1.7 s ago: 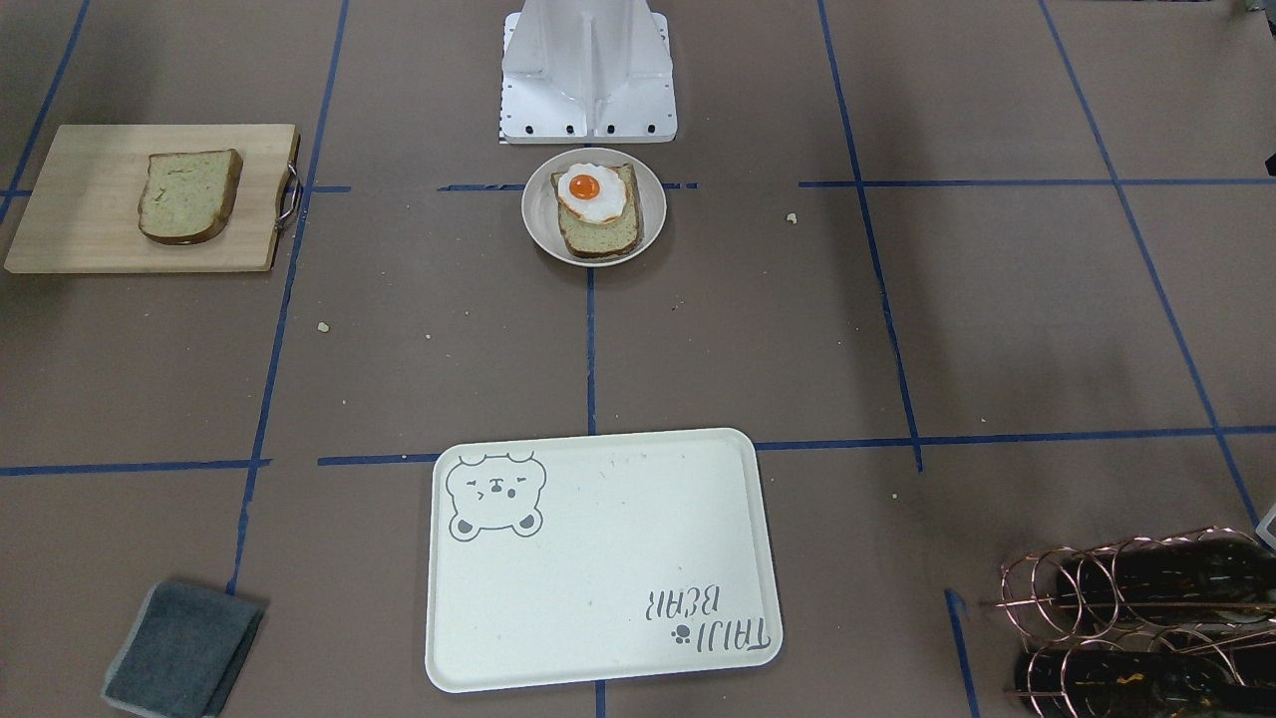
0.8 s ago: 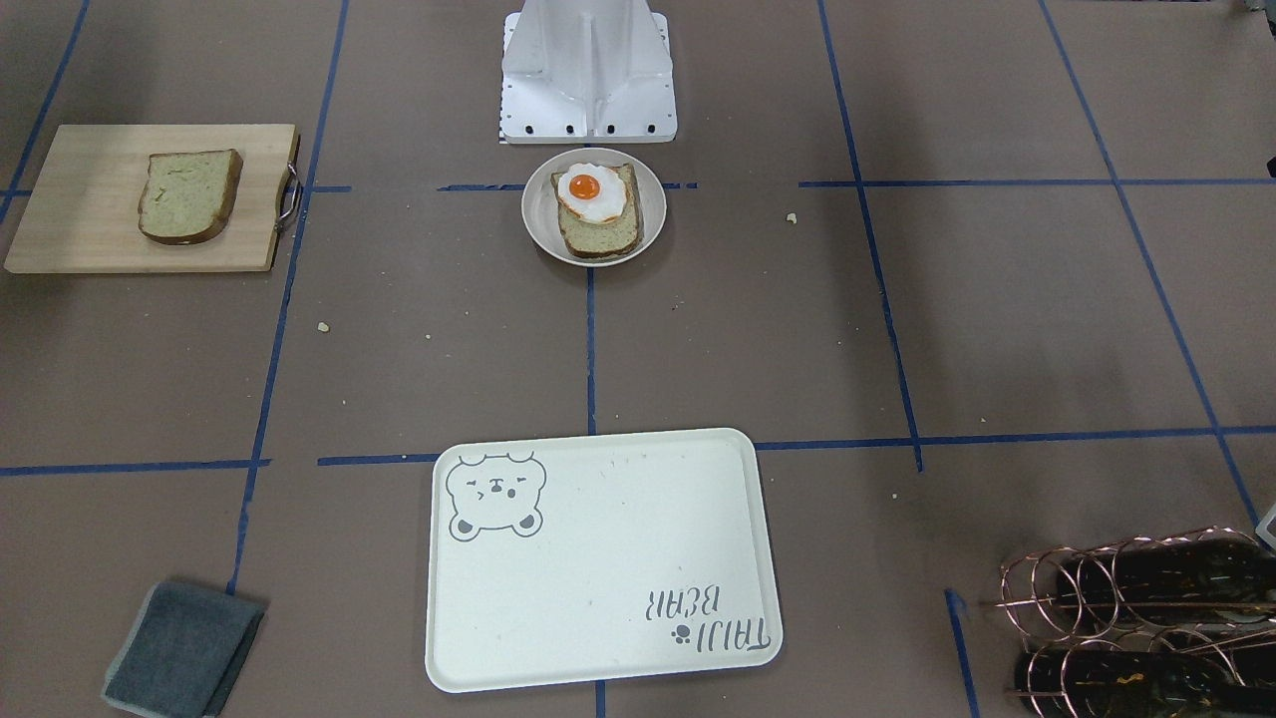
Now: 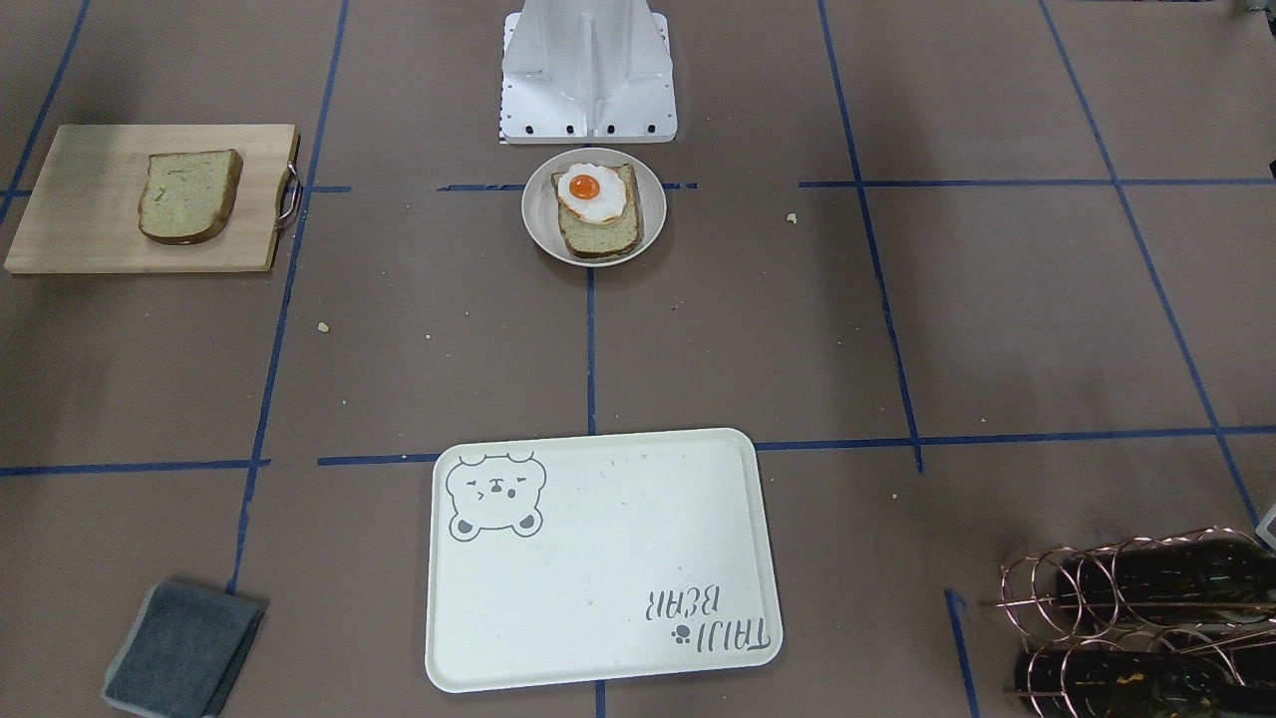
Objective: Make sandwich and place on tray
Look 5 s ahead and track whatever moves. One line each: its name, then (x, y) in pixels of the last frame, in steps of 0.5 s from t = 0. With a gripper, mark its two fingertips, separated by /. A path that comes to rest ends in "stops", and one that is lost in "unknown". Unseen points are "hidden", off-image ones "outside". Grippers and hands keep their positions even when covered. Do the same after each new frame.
plain bread slice: (189, 195) (189, 195) (189, 195) (189, 195) (189, 195) (189, 195) (192, 189) (196, 180) (213, 173) (328, 187) (444, 202)
robot's right gripper: outside (79, 176)/(21, 187) (140, 184)/(87, 190) (155, 179)/(111, 186) (167, 176)/(126, 182) (174, 173)/(138, 179) (173, 174)/(153, 178) (158, 158)/(155, 159) (170, 136)/(168, 137) (230, 122)/(228, 124) (378, 174)/(376, 176)

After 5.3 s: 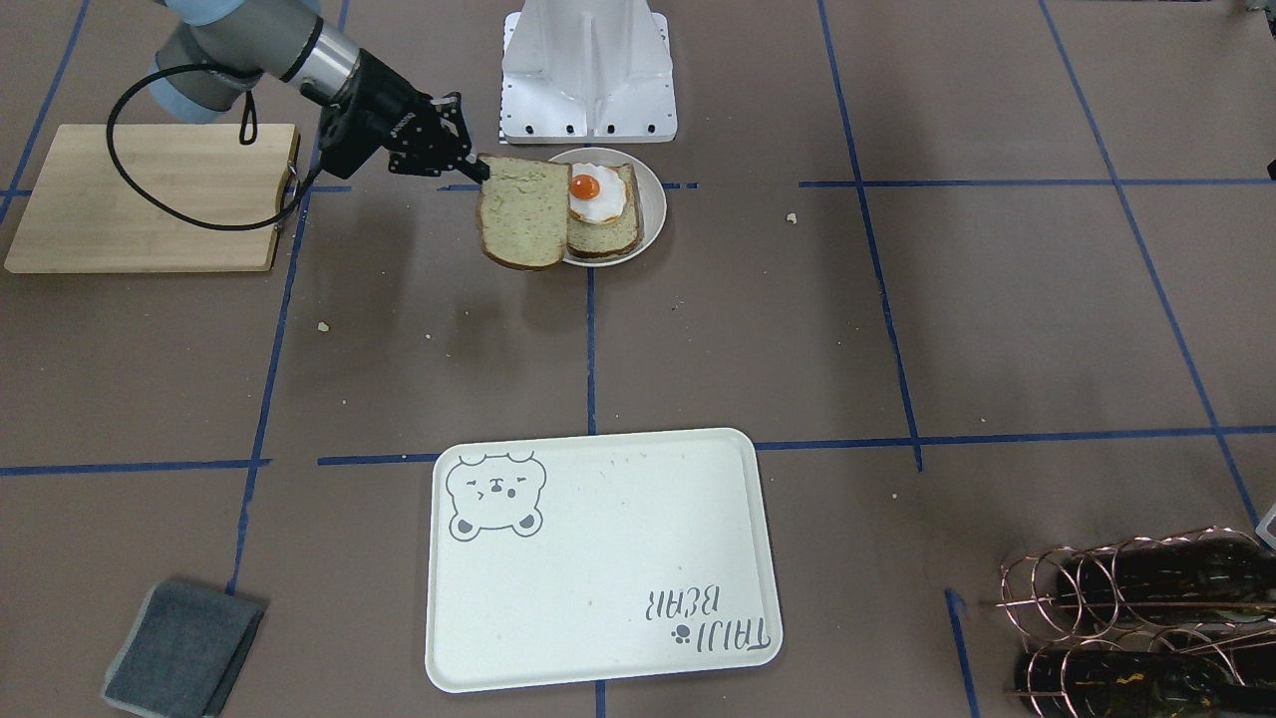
plain bread slice: (524, 211) (567, 201) (596, 194) stops
robot's left gripper: outside outside outside outside outside outside (1236, 320)/(1146, 263) (948, 304)/(884, 254) (787, 258)/(726, 230) (707, 235)/(663, 222) (680, 238)/(649, 228)
robot's right gripper: (500, 182)/(498, 183) (559, 167)/(557, 168) (560, 169)/(558, 171) (570, 161)/(535, 183) (483, 230)/(419, 245) (272, 302)/(187, 313) (10, 283)/outside outside outside outside outside

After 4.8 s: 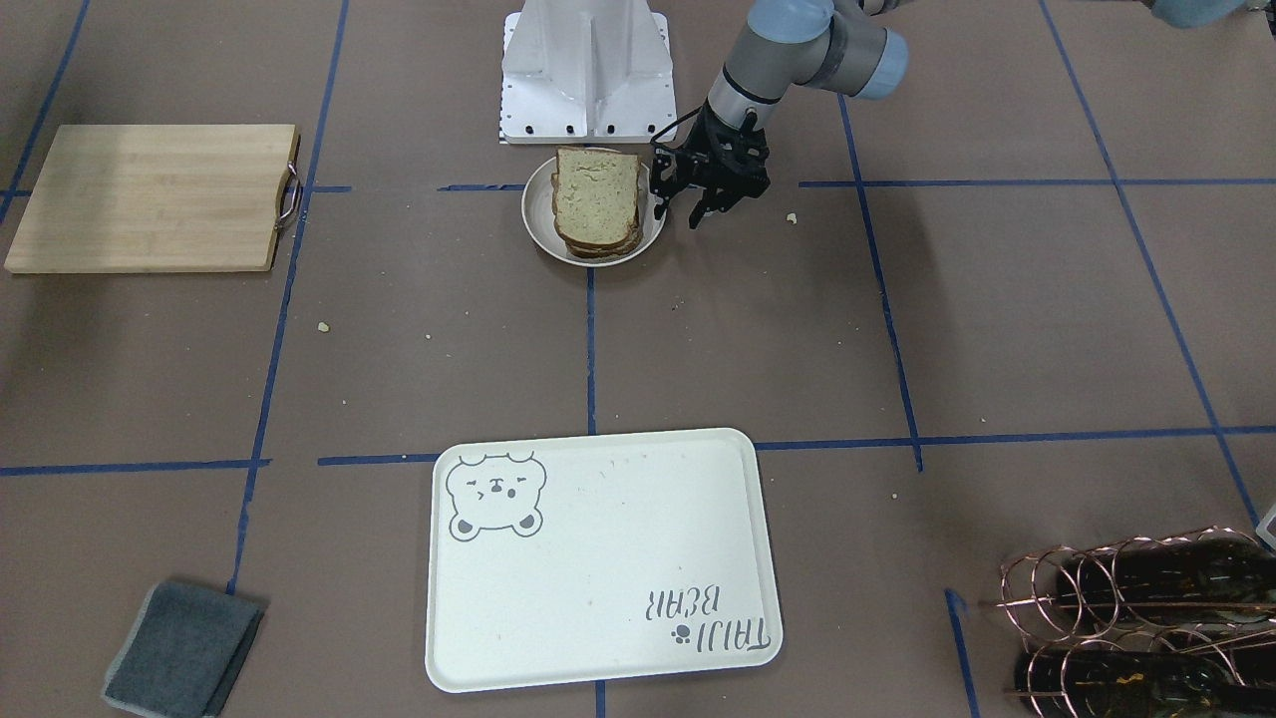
plain bread slice: (596, 197) (596, 197) (593, 235) (590, 278) (587, 321) (587, 439) (590, 531) (597, 543) (602, 554) stops
round white plate: (594, 207) (594, 207) (592, 245) (590, 287) (589, 330) (591, 446) (595, 536) (598, 545) stops
bread slice with fried egg: (596, 209) (596, 209) (595, 247) (594, 289) (592, 332) (596, 447) (599, 535) (601, 543) stops
robot's left gripper: (689, 240)/(653, 229) (667, 234)/(647, 227) (657, 227)/(647, 224) (652, 227)/(650, 227) (660, 299)/(658, 299) (650, 472)/(646, 472) (662, 559)/(659, 559) (681, 568)/(643, 561) (779, 502)/(693, 479) (1030, 363)/(928, 335) outside/(1191, 260)

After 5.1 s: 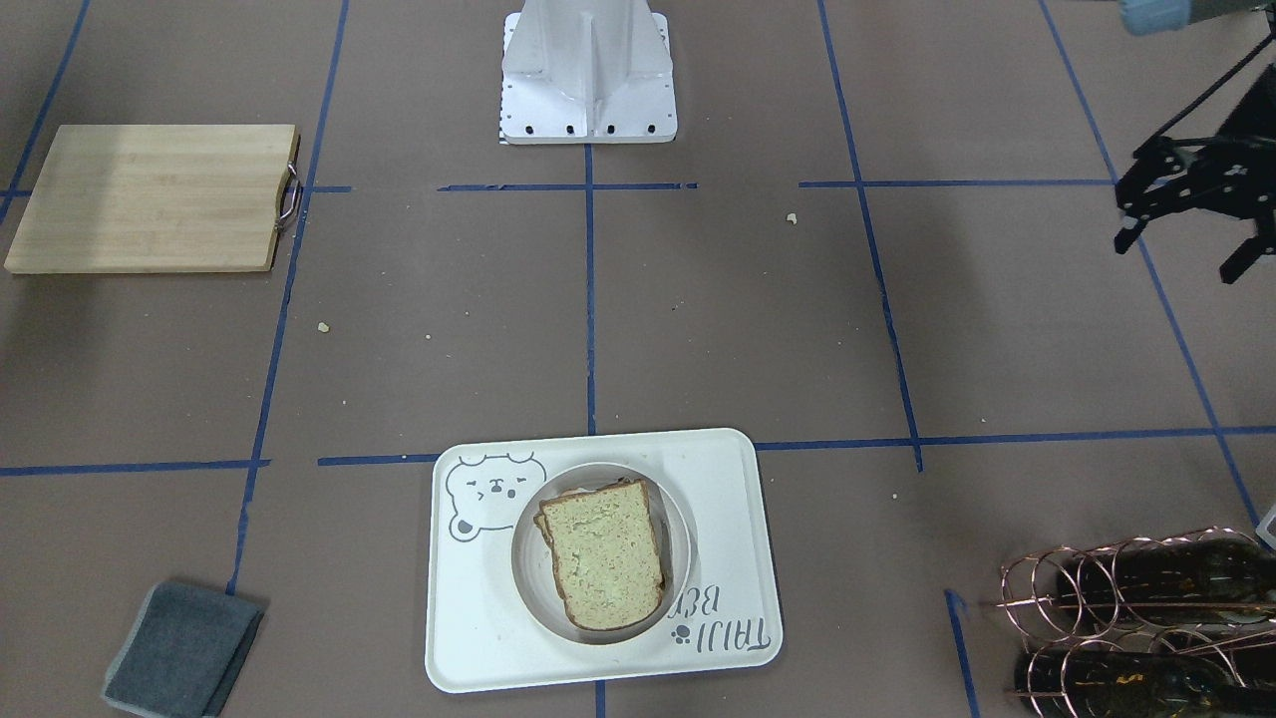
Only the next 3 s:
robot's left gripper: outside/(1210, 252) outside/(1267, 204) outside outside stops

